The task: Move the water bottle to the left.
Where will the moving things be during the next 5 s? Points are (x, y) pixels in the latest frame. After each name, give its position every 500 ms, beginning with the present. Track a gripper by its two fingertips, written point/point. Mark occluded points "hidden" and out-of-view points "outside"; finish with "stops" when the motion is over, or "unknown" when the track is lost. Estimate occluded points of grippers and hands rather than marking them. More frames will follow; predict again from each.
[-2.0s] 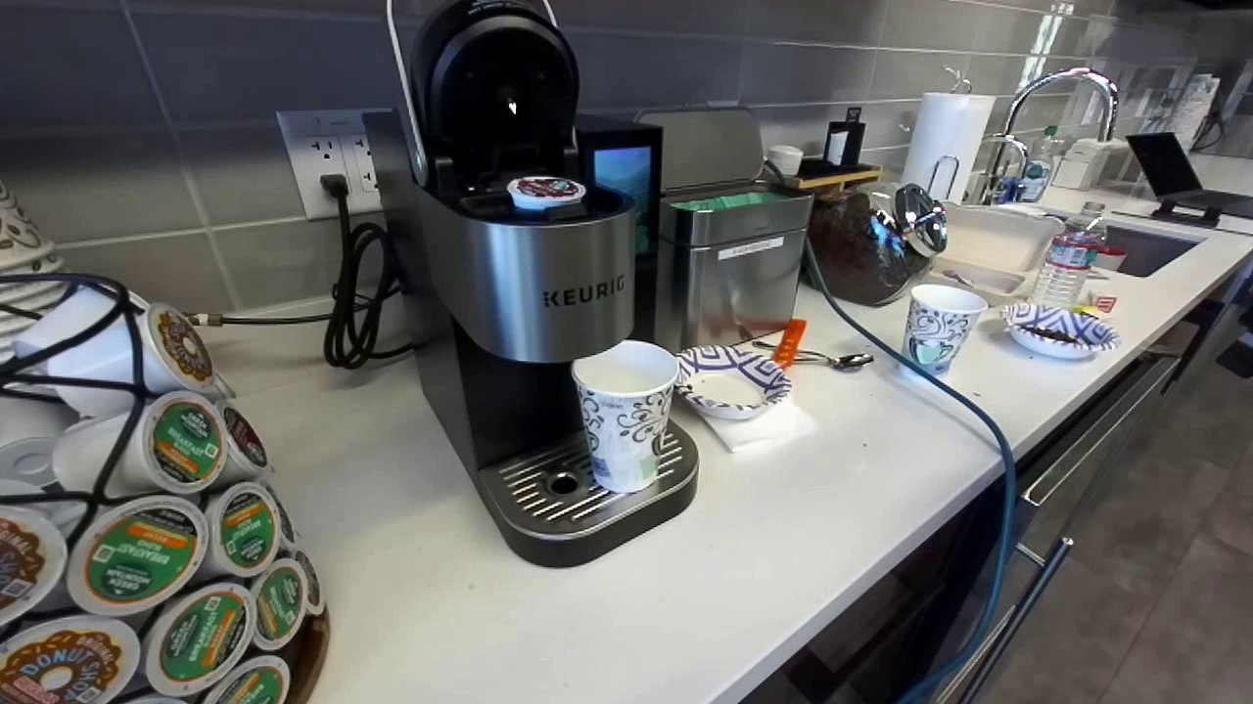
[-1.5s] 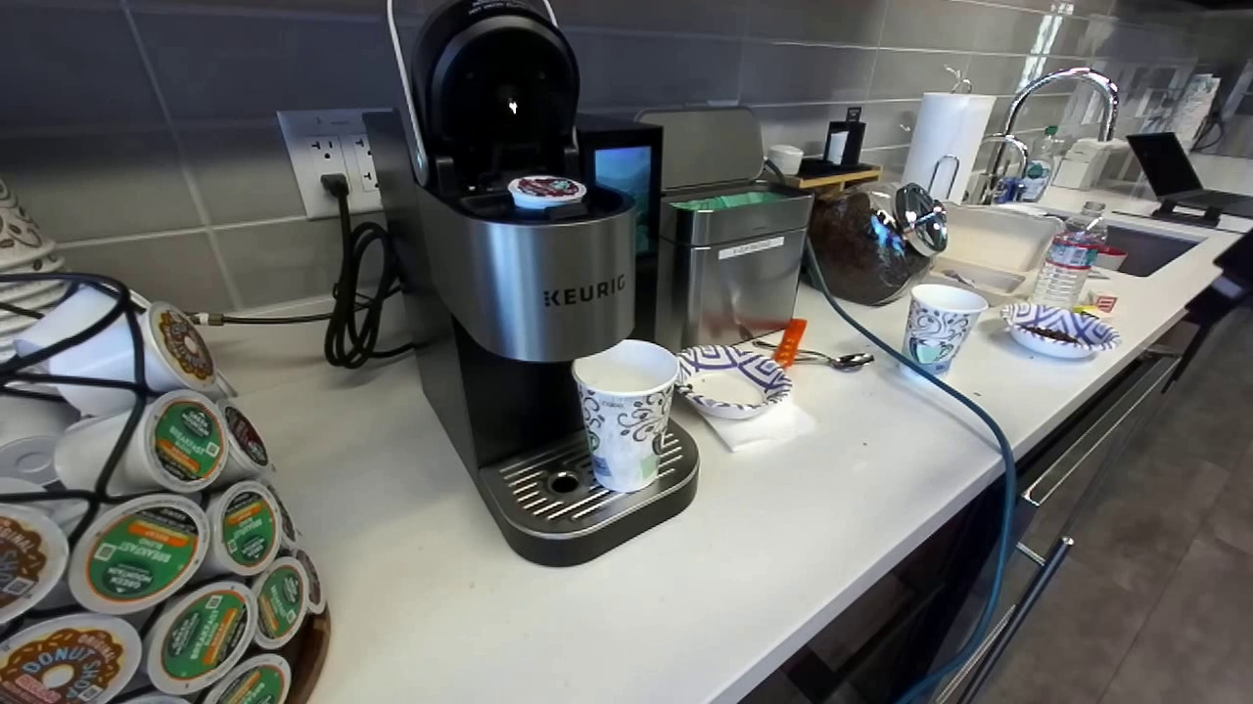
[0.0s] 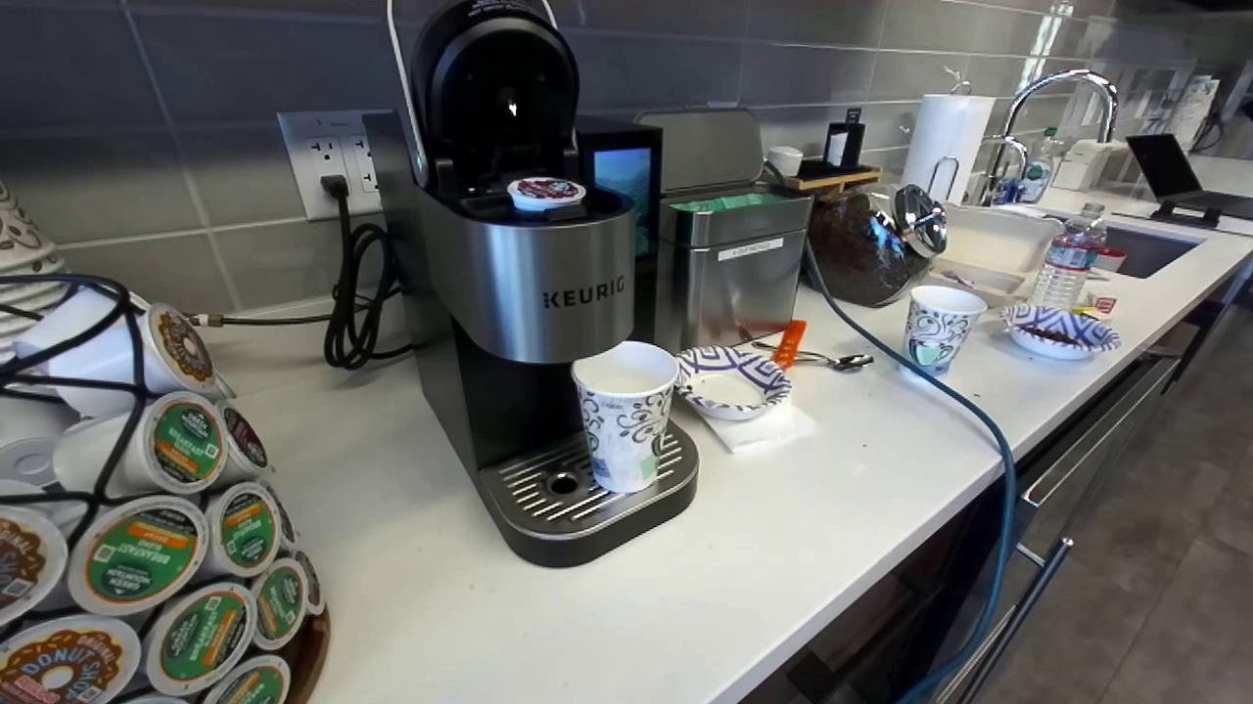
gripper: outside/(1241, 118) (1213, 175)/(1193, 190) (1186, 204)/(1165, 222) (1184, 195)/(1162, 214) (1157, 210)/(1134, 212) (1149, 204)/(1127, 203) (1150, 202)/(1127, 200) (1147, 200)/(1119, 201) (1151, 204)/(1122, 205) (1141, 201)/(1111, 203) (1127, 205)/(1093, 209)

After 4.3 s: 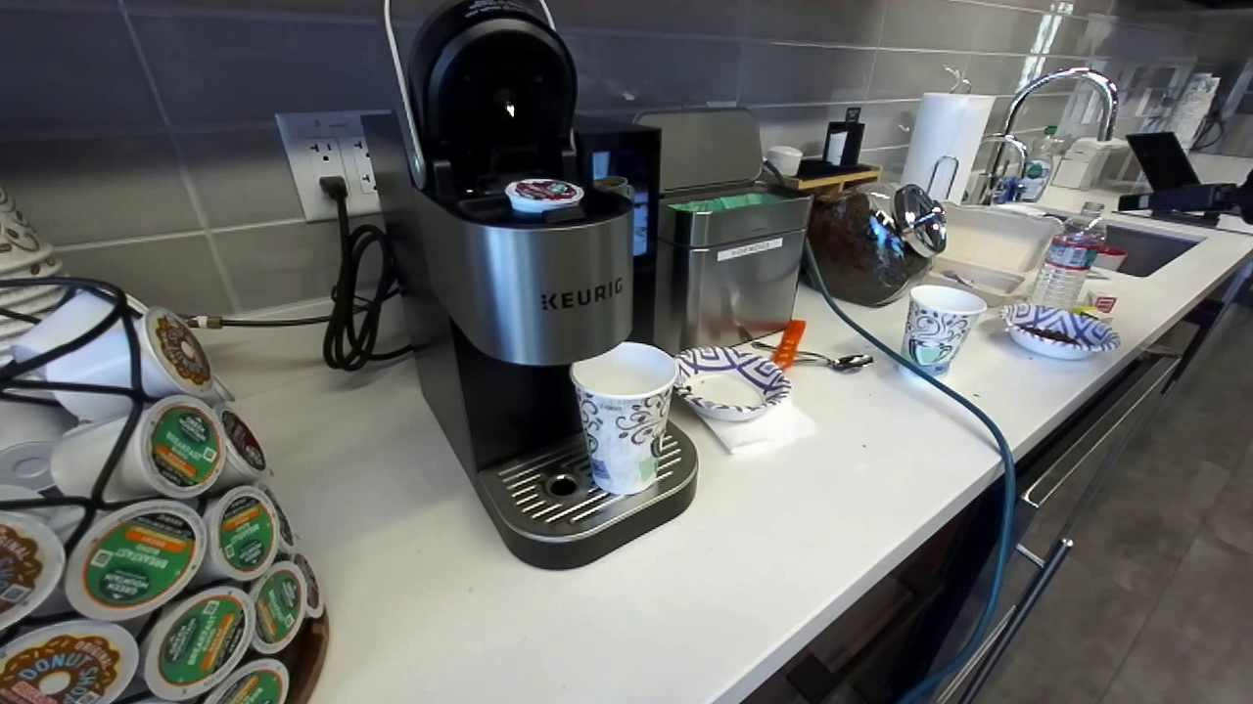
clear plastic water bottle: (1067, 266) (1067, 266) (1067, 266) (1067, 266) (1067, 266) (1067, 266) (1065, 266) (1063, 266) (1073, 247) (1088, 230) (1093, 233)
gripper: (1151, 203)/(1121, 205) (1128, 203)/(1096, 206) (1126, 209)/(1089, 213) (1124, 211)/(1088, 216) (1120, 204)/(1084, 211) (1118, 201)/(1083, 207) (1095, 210)/(1077, 213) (1093, 208)/(1081, 211) (1111, 175)/(1099, 179) (1124, 152)/(1114, 159) (1123, 151)/(1120, 161)

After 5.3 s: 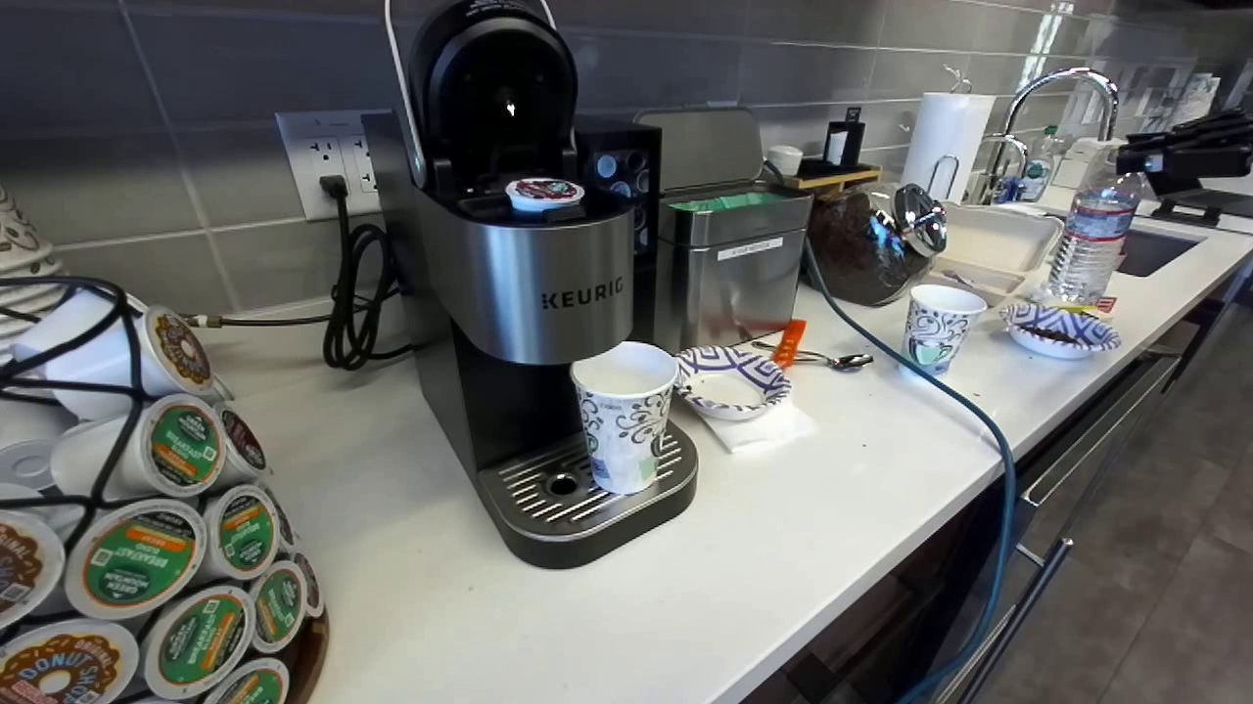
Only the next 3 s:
clear plastic water bottle: (1094, 237) (1094, 238) (1089, 244) (1062, 260) (1029, 274) (1025, 292) (1022, 307)
gripper: (1119, 155)/(1117, 165) (1119, 156)/(1117, 165) (1116, 158)/(1115, 168) (1078, 189)/(1082, 204) (1057, 201)/(1063, 217) (1051, 213)/(1057, 226) (1042, 243)/(1046, 252)

